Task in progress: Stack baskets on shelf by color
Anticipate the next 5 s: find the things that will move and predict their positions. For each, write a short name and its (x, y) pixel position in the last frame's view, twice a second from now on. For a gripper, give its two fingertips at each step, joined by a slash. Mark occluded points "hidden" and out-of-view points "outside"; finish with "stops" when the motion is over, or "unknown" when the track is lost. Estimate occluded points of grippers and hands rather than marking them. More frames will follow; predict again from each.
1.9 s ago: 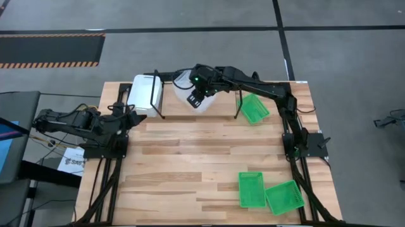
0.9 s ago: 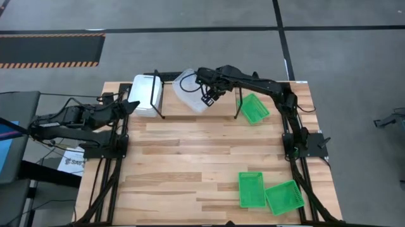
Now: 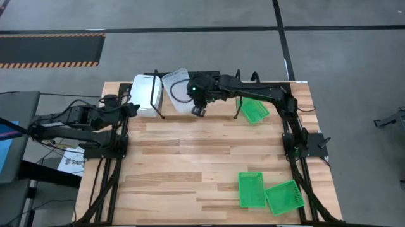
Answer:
clear plastic basket: (180, 91) (178, 91) (176, 90) (175, 89) (175, 87) (175, 86) (176, 86) (185, 86) (196, 87) (200, 90) (201, 92)
robot's right gripper: (196, 99)/(199, 93) (204, 99)/(207, 93) (191, 112)/(193, 106) (178, 109)/(178, 102) (184, 110)/(183, 100) (180, 100)/(179, 90) (186, 102)/(184, 93) (193, 103)/(193, 102) (200, 108)/(200, 108) (203, 108)/(203, 105) (203, 107)/(203, 100)

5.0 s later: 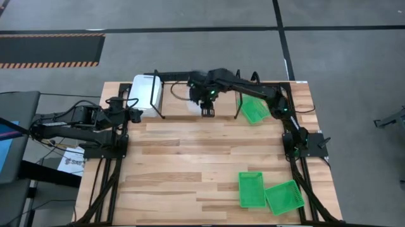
white basket stack: (145, 95) (145, 95) (145, 95) (145, 95) (143, 103) (140, 112) (139, 125) (139, 129) (139, 131) (144, 151) (146, 156)
robot's left gripper: (139, 112)/(143, 112) (150, 121)/(156, 127) (141, 110)/(145, 117) (142, 104)/(142, 104) (140, 104)/(140, 104) (134, 121)/(134, 121) (137, 145)/(137, 145) (150, 148)/(150, 148) (137, 143)/(137, 143) (169, 157)/(169, 157) (162, 148)/(162, 148)
robot's right gripper: (203, 107)/(203, 100) (201, 97)/(202, 87) (209, 100)/(210, 91) (209, 101)/(209, 93) (209, 101)/(209, 93) (208, 101)/(209, 94) (207, 104)/(208, 97) (206, 110)/(206, 102) (206, 113)/(206, 105) (206, 113)/(206, 106) (197, 127)/(195, 119)

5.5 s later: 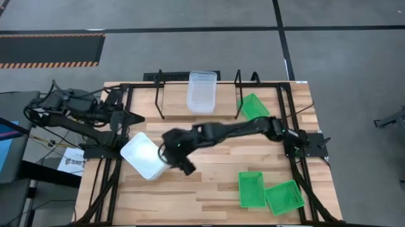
white basket stack: (146, 156) (149, 154) (154, 146) (161, 121) (168, 96) (173, 86) (177, 79) (178, 82) (177, 84) (177, 89) (178, 90)
robot's left gripper: (145, 119)/(145, 120) (142, 119)/(142, 121) (142, 121)/(142, 123) (142, 121)/(142, 122) (142, 119)/(142, 121) (142, 106)/(143, 108) stops
robot's right gripper: (170, 166)/(162, 153) (165, 173)/(157, 161) (177, 167)/(171, 158) (180, 171)/(179, 171) (179, 135)/(179, 134) (180, 98)/(179, 97) (184, 103)/(183, 102) (186, 105)/(185, 104) (186, 106)/(185, 105) (186, 110)/(185, 108) (187, 109)/(186, 107)

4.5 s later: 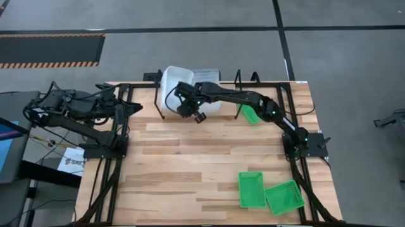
robot's right gripper: (186, 110)/(185, 108) (187, 109)/(186, 107) (187, 111)/(183, 105) (186, 106)/(182, 97) (202, 86)/(203, 75) (224, 79)/(225, 76) (224, 90)/(224, 90) (222, 90)/(222, 90) (228, 96)/(228, 96) (228, 103)/(228, 103) (219, 107)/(219, 107)

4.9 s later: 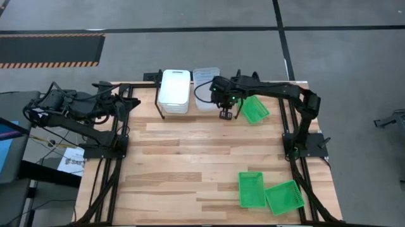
robot's left gripper: (138, 99)/(140, 101) (138, 99)/(140, 101) (137, 99)/(140, 101) (137, 97)/(139, 99) (136, 97)/(139, 98) (136, 97)/(139, 98) (136, 95)/(138, 97) (135, 95)/(138, 96) (134, 91)/(137, 93) stops
robot's right gripper: (222, 106)/(222, 106) (219, 113)/(219, 113) (225, 94)/(225, 94) (220, 98)/(220, 98) (221, 94)/(221, 93) (221, 90)/(221, 90) (218, 88)/(218, 88) (218, 81)/(218, 80) (241, 94)/(243, 90) (256, 117)/(259, 112) (260, 127)/(260, 118)

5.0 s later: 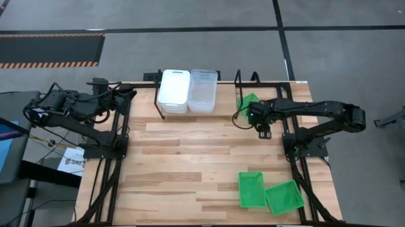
green basket: (253, 108) (253, 108) (259, 109) (247, 77) (229, 70) (223, 80) (225, 85) (225, 88) (225, 91) (224, 93) (223, 95)
robot's right gripper: (260, 127)/(260, 118) (260, 124)/(260, 116) (260, 124)/(260, 123) (256, 96)/(256, 95) (222, 84)/(222, 84) (221, 90)/(221, 90) (227, 99)/(227, 99) (227, 102)/(227, 102) (224, 104)/(224, 103) (225, 107)/(225, 105) (225, 108)/(225, 104)

